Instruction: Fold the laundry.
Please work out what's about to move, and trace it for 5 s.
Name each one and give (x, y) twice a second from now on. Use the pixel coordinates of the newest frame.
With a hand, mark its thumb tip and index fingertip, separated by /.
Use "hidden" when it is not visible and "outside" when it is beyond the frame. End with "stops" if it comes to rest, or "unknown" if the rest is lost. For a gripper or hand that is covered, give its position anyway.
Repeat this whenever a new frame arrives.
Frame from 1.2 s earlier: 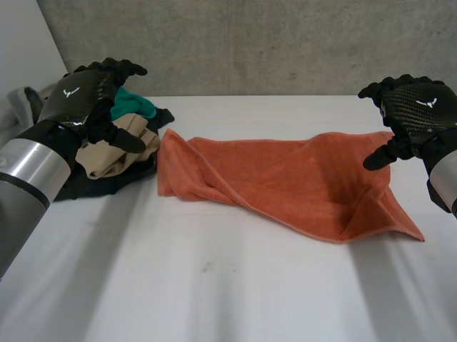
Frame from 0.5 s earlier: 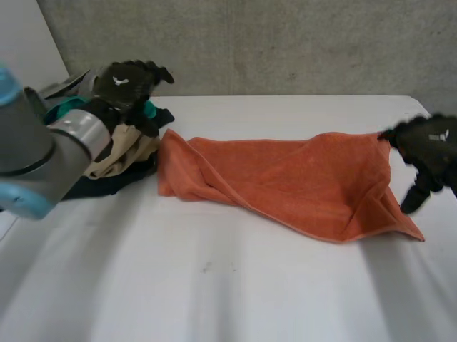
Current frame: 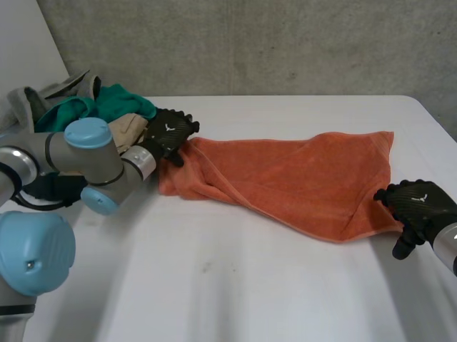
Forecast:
orange towel: (297, 180) (300, 182) (301, 182) (301, 182) (299, 178) (299, 176) (301, 177) (301, 176) (298, 184) (270, 100) (236, 100)
left robot hand: (181, 164)/(197, 129) (176, 143)/(195, 113) (175, 154)/(197, 116) (180, 163)/(201, 124) (189, 169)/(207, 137) (178, 161)/(196, 135) (183, 164)/(204, 134) (224, 182)/(244, 150) (197, 181)/(215, 149) (164, 97)/(174, 68) (165, 130)/(177, 95)
right robot hand: (397, 256)/(375, 197) (409, 209)/(391, 166) (404, 238)/(383, 188) (391, 237)/(376, 211) (387, 189)/(376, 172) (397, 155)/(387, 140) (402, 153)/(393, 139) (391, 150)/(382, 135) (392, 182)/(380, 166) (399, 99)/(394, 77) (369, 135)/(360, 91)

